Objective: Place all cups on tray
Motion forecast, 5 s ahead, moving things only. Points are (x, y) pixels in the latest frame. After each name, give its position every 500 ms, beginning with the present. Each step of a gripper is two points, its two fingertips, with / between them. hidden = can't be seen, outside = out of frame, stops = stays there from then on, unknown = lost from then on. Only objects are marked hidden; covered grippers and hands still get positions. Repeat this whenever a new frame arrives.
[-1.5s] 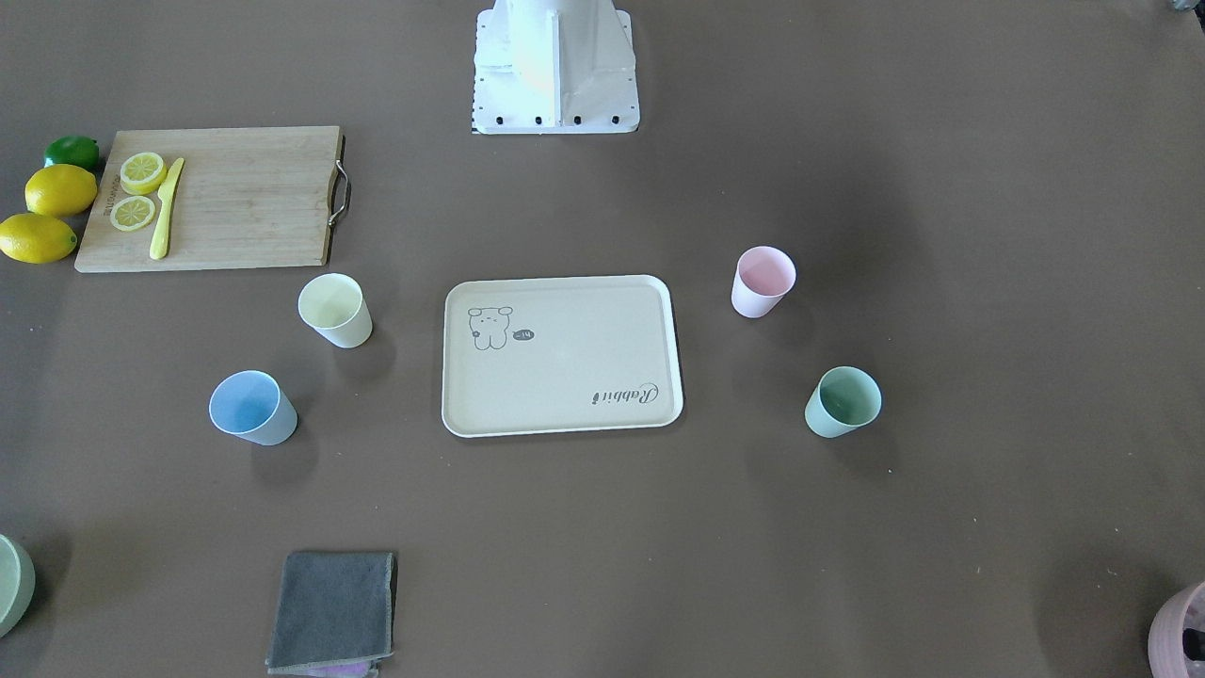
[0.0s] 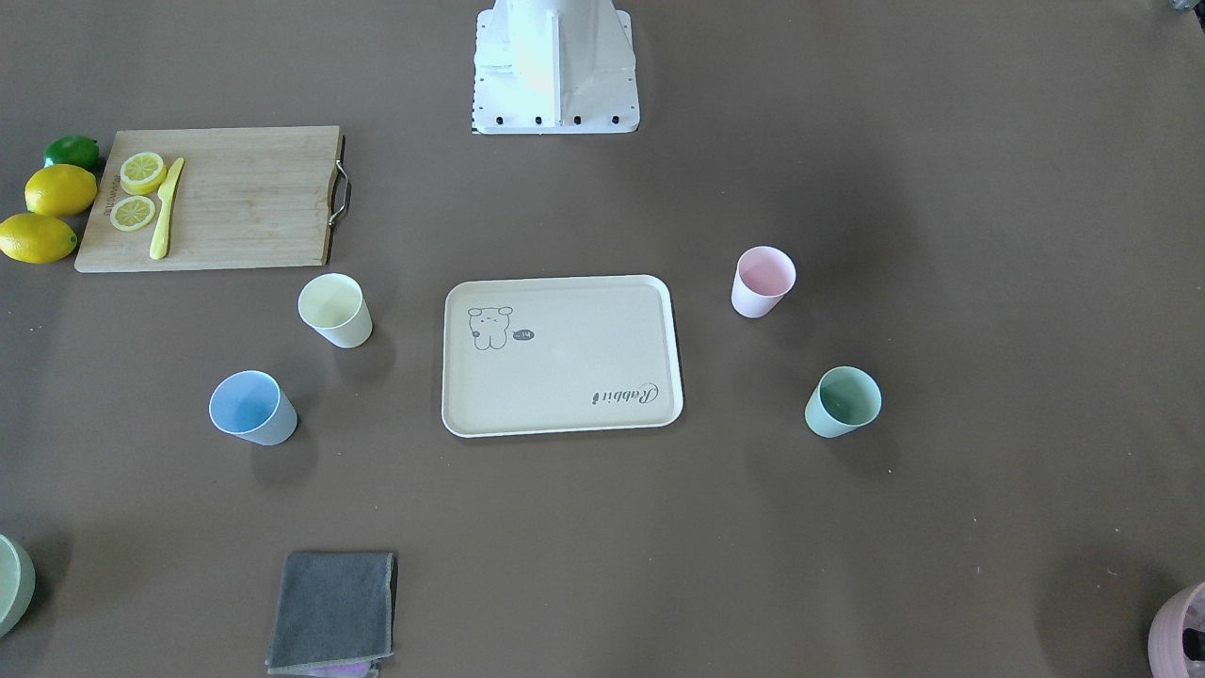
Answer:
robot's right gripper: outside outside outside outside outside outside outside outside outside outside (147, 383)/(60, 399)

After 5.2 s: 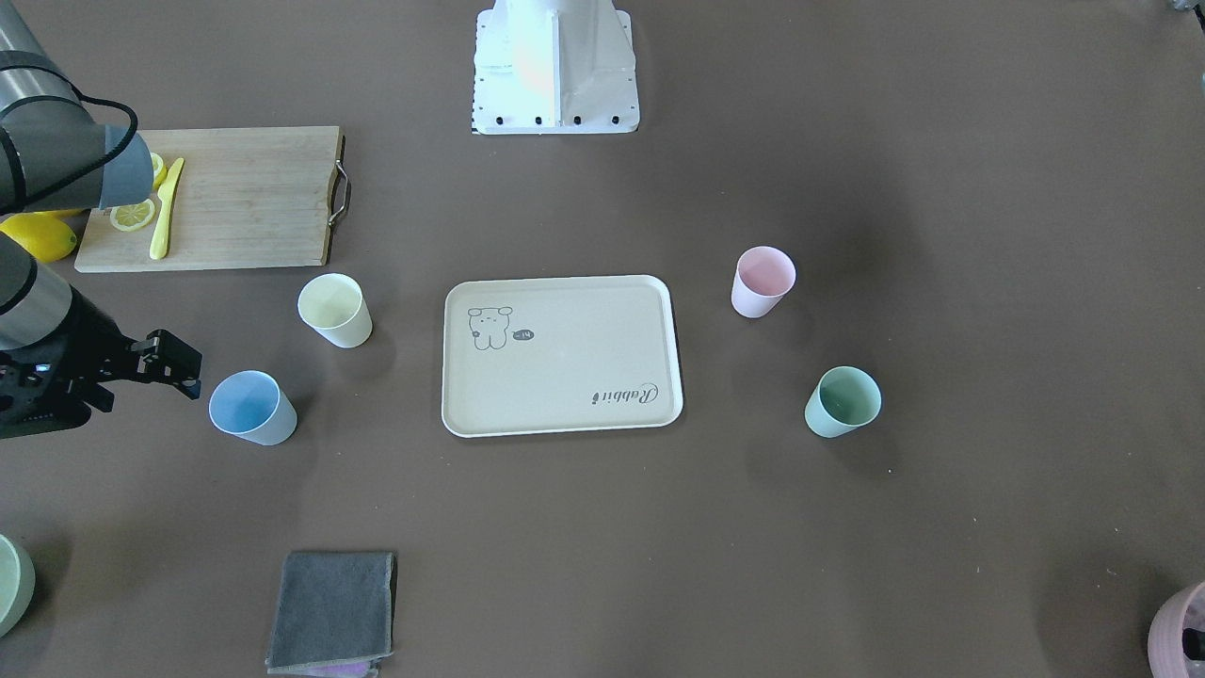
blue cup: (252, 407) (252, 407) (252, 407) (256, 406) (270, 401) (329, 396) (415, 392) (489, 387) stops
robot's left gripper: outside outside outside outside outside outside outside outside outside outside/(1149, 329) (1001, 289)/(938, 285)
robot's right gripper: (194, 391)/(113, 404) (219, 392)/(142, 402) (249, 400)/(173, 409) (245, 418)/(181, 425) (247, 413)/(234, 415) (276, 405)/(274, 406) (416, 395)/(413, 395) (464, 392)/(462, 392) (476, 384)/(466, 385) (490, 385)/(421, 388) (393, 403)/(311, 406)

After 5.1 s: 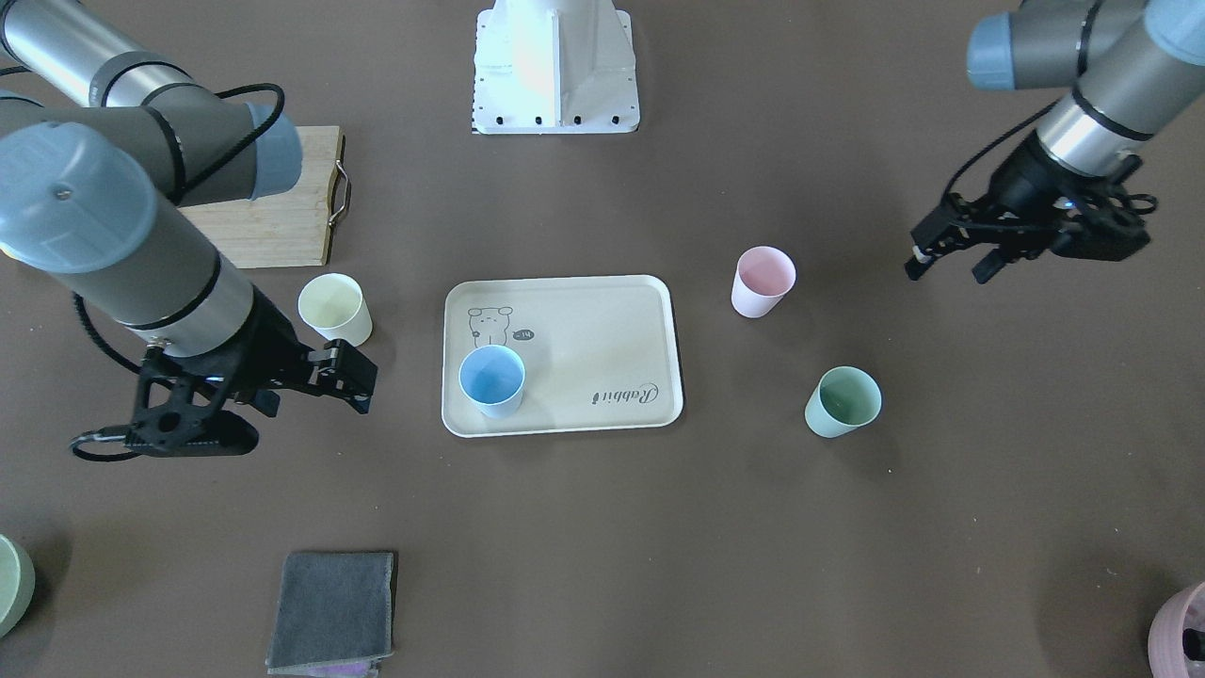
pink cup: (763, 281) (763, 281) (763, 281) (763, 281) (759, 277) (721, 272) (685, 273) (656, 281) (629, 288) stops
robot's left gripper: (976, 283)/(913, 279) (842, 265)/(781, 262) (822, 280)/(768, 279) (811, 280)/(761, 278) (781, 282)/(778, 282) (764, 277)/(762, 277) (682, 277)/(680, 277) (655, 279)/(653, 279) (655, 289)/(653, 289) (656, 296)/(650, 297) (690, 297)/(629, 300)
robot's right gripper: (375, 404)/(291, 407) (256, 410)/(169, 416) (237, 411)/(150, 417) (236, 412)/(148, 418) (236, 412)/(149, 418) (235, 412)/(148, 418) (229, 412)/(142, 417) (220, 405)/(135, 409) (197, 350)/(115, 354) (217, 337)/(138, 340) (252, 330)/(176, 332)

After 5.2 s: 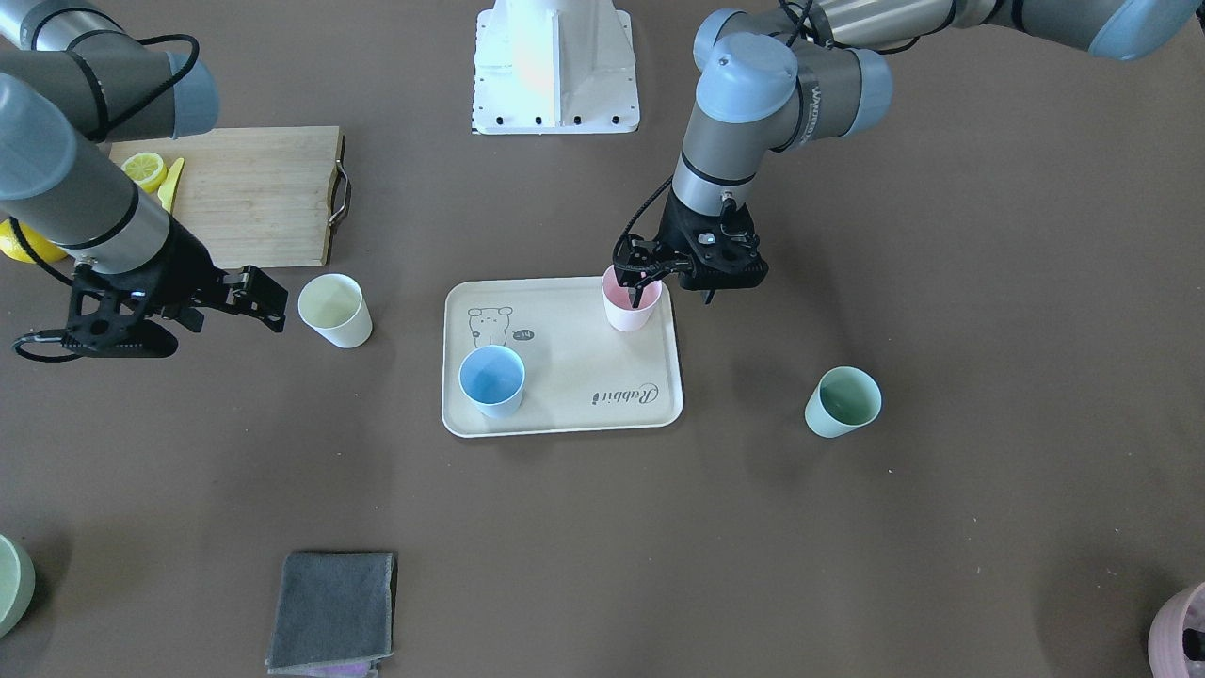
pale yellow cup: (335, 311) (335, 311) (335, 311) (335, 311) (355, 308) (398, 301) (441, 299) (476, 312) stops
robot's left gripper: (702, 302)/(637, 305) (735, 319)/(667, 321) (740, 322)/(672, 323) (740, 322)/(672, 323) (742, 322)/(674, 324) (761, 331)/(693, 333) (815, 349)/(744, 348) (886, 368)/(811, 364) (937, 391)/(860, 387) (943, 413)/(866, 410) (944, 429)/(873, 423)
robot's right gripper: (278, 325)/(203, 326) (331, 307)/(258, 306) (339, 301)/(268, 302) (333, 304)/(268, 306) (323, 301)/(315, 302) (344, 295)/(342, 296) (420, 298)/(419, 298) (449, 311)/(447, 311) (465, 308)/(455, 309) (501, 298)/(437, 299) (479, 298)/(407, 299)

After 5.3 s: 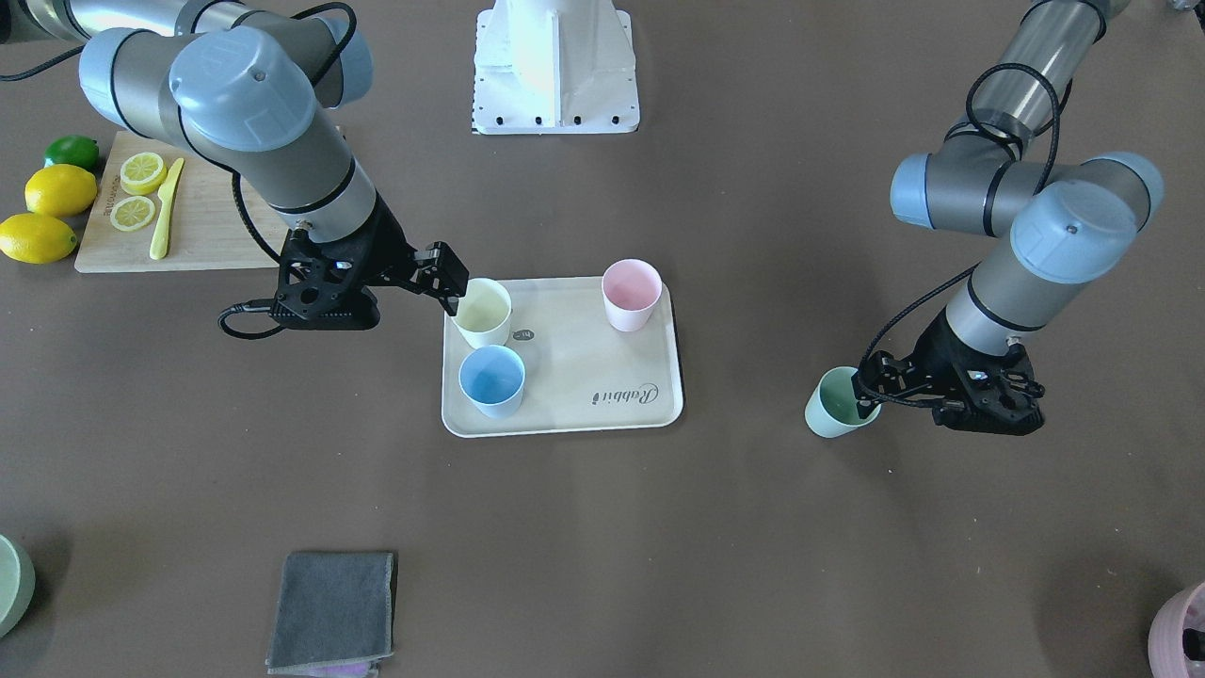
green cup: (842, 401) (841, 401) (840, 401) (835, 399) (810, 390) (748, 378) (685, 366) (633, 357) (633, 367) stops
robot's left gripper: (931, 420)/(862, 414) (899, 409)/(841, 403) (870, 408)/(857, 407) (878, 416)/(876, 415) (812, 380)/(810, 380) (700, 339)/(698, 339) (665, 339)/(663, 339) (661, 368)/(660, 368) (681, 372)/(652, 372) (873, 372)/(797, 365) (1180, 368)/(1091, 359)
robot's right gripper: (455, 308)/(380, 309) (435, 318)/(359, 319) (421, 325)/(343, 326) (407, 331)/(329, 332) (373, 330)/(294, 330) (308, 325)/(229, 328) (275, 330)/(195, 332) (270, 332)/(190, 334) (267, 332)/(186, 333) (188, 331)/(105, 335) outside

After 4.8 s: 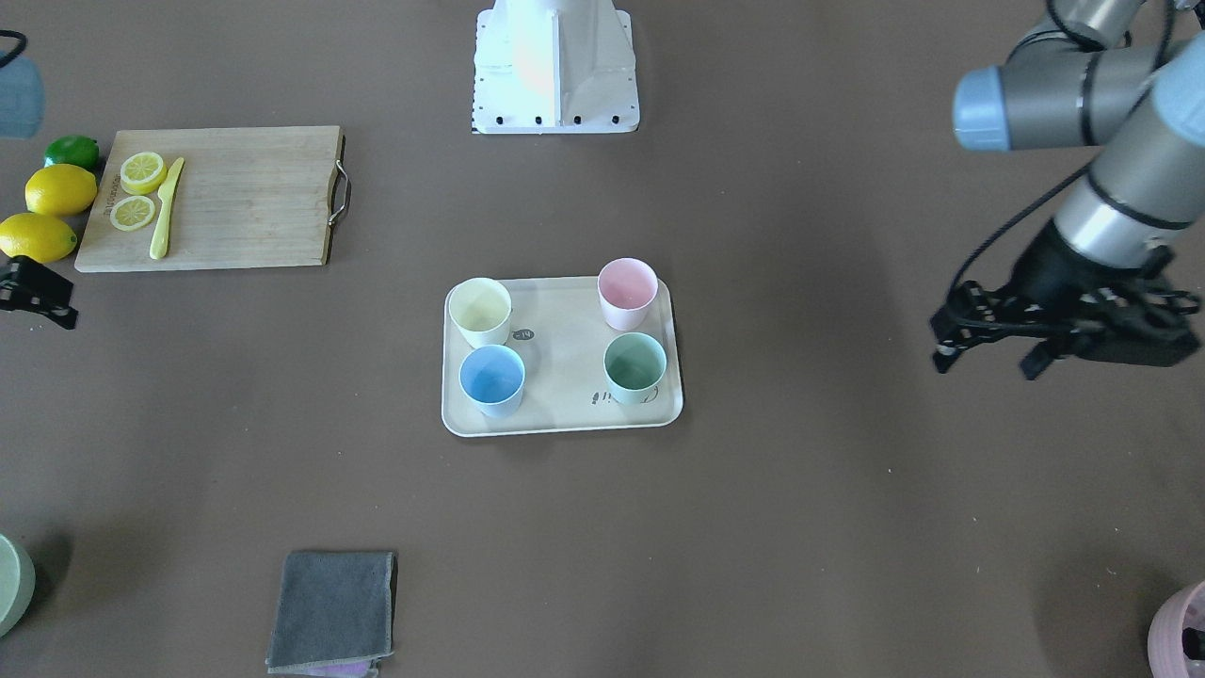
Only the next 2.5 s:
robot's left gripper: (1039, 375)/(957, 368) outside/(1202, 332) outside outside stops
robot's right gripper: (64, 321)/outside outside outside outside outside outside

